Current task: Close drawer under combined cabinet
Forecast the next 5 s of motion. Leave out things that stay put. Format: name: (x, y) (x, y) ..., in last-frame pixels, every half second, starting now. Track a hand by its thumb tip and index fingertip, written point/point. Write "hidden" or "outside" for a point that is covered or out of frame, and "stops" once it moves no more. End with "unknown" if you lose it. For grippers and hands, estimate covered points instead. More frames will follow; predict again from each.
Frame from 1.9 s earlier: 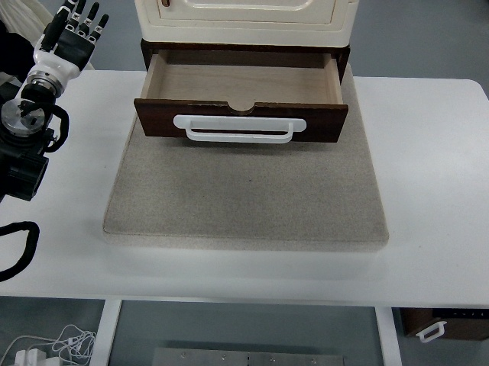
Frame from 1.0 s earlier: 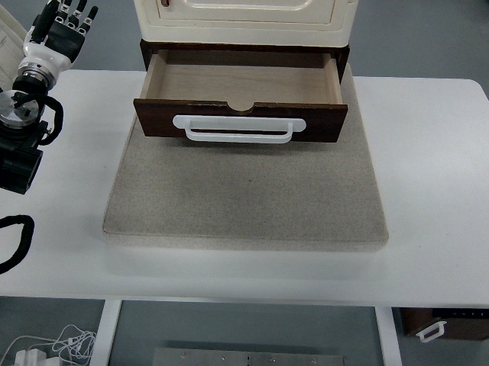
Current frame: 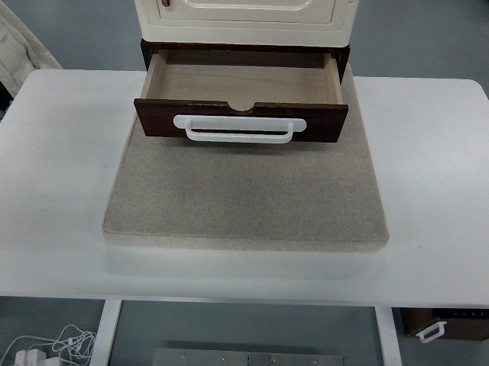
black and white robot hand: outside outside outside outside (235, 207)/(307, 149) (220, 221)/(284, 172) (221, 219)/(277, 174) (221, 211)/(271, 169) (221, 199)/(267, 157) (225, 186)/(267, 143) (233, 169)/(267, 125)

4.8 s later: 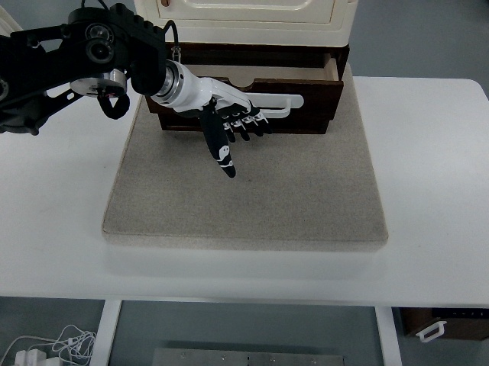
black and white robot hand: (232, 175)/(269, 133) (234, 160)/(264, 113) (236, 146)/(259, 96) (234, 139)/(257, 89) (233, 138)/(256, 88) outside outside outside outside outside (36, 0)/(55, 0)

